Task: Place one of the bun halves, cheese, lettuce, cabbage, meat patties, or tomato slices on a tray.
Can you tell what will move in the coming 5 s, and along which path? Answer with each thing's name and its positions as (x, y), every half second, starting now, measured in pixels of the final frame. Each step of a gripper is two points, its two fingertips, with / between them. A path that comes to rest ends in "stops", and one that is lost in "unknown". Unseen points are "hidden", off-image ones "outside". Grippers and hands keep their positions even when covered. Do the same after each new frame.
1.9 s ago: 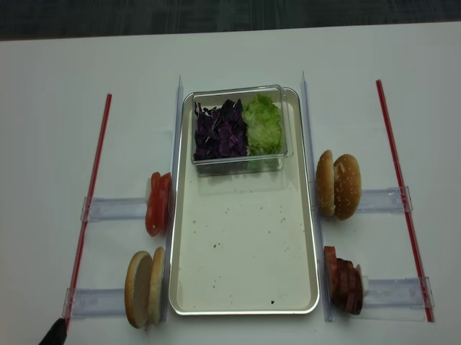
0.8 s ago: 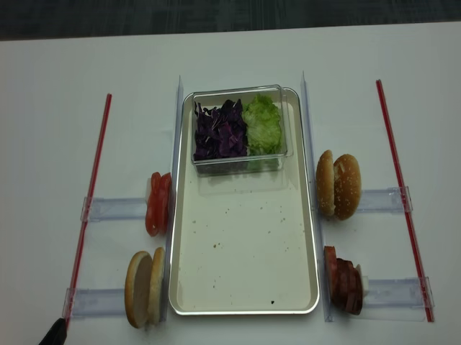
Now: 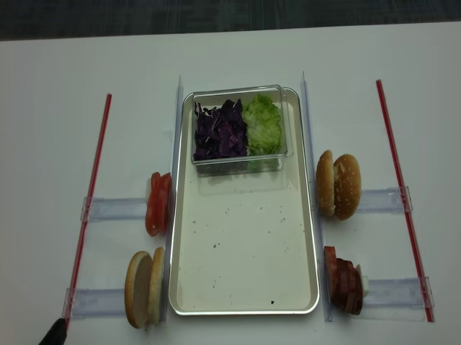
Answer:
black robot gripper: (60, 319)/(64, 320) (58, 326)/(65, 327) (31, 265)/(67, 267) (24, 237)/(82, 239) (38, 246)/(102, 249) (46, 250)/(109, 252) (72, 264)/(134, 268) (99, 284)/(159, 290) (119, 296)/(178, 304) (135, 292)/(190, 301) (141, 289)/(191, 297)

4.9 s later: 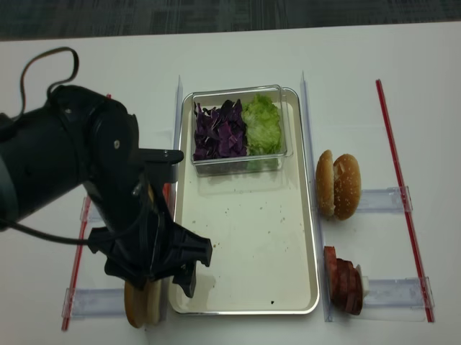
plain pale bun half: (156, 285) (156, 285) (156, 285) (156, 285) (156, 285) (154, 287) (153, 288) (153, 283) (153, 277) (162, 266) (175, 251)
black robot gripper: (141, 289)/(192, 297) (141, 288)/(188, 296) (142, 287)/(183, 296) (146, 286)/(177, 293) (145, 282)/(165, 287) (147, 282)/(161, 286) (145, 281)/(158, 285) (145, 274)/(159, 278) (146, 267)/(160, 272) (154, 256)/(167, 261) (166, 242)/(179, 247)

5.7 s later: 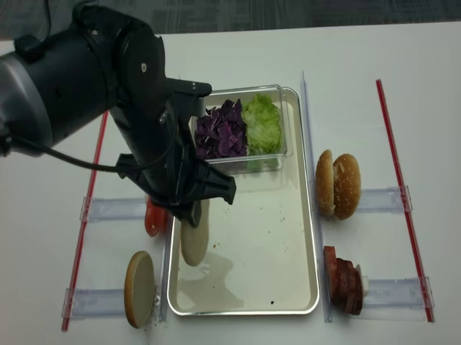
plain pale bun half: (195, 229) (224, 237) (235, 229) (239, 230) (241, 236) (244, 239) (243, 241) (242, 242) (240, 244) (242, 247) (243, 248)
black robot gripper: (184, 222)/(196, 227) (211, 229)/(222, 234) (221, 221)/(232, 224) (224, 222)/(235, 225) (227, 227)/(237, 230) (228, 231)/(237, 235) (225, 232)/(236, 236) (222, 234)/(238, 237) (219, 237)/(240, 238) (212, 223)/(236, 226) (198, 196)/(224, 203)

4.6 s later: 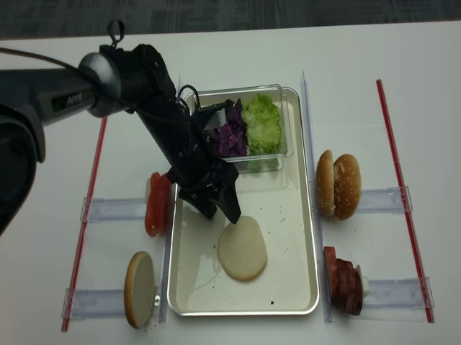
black robot gripper: (210, 219)/(235, 223) (194, 191)/(220, 198) (154, 160)/(184, 173) (138, 148)/(172, 160) (98, 138)/(133, 142) (86, 136)/(122, 138) (56, 99)/(96, 103) (13, 65)/(28, 64) outside outside (0, 284)/(10, 287)

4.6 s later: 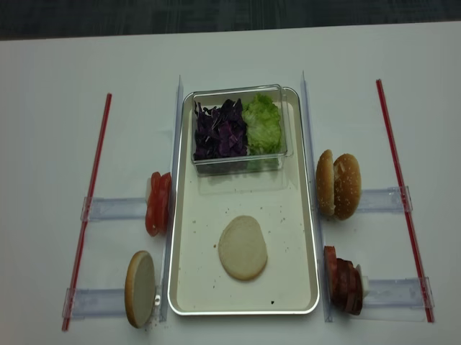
black robot gripper: outside (0, 285)/(11, 288) (0, 312)/(28, 314) (13, 321)/(40, 323) (34, 318)/(49, 319) (51, 315)/(56, 316) (53, 313)/(58, 314) (49, 312)/(54, 312) (44, 310)/(49, 311) stops

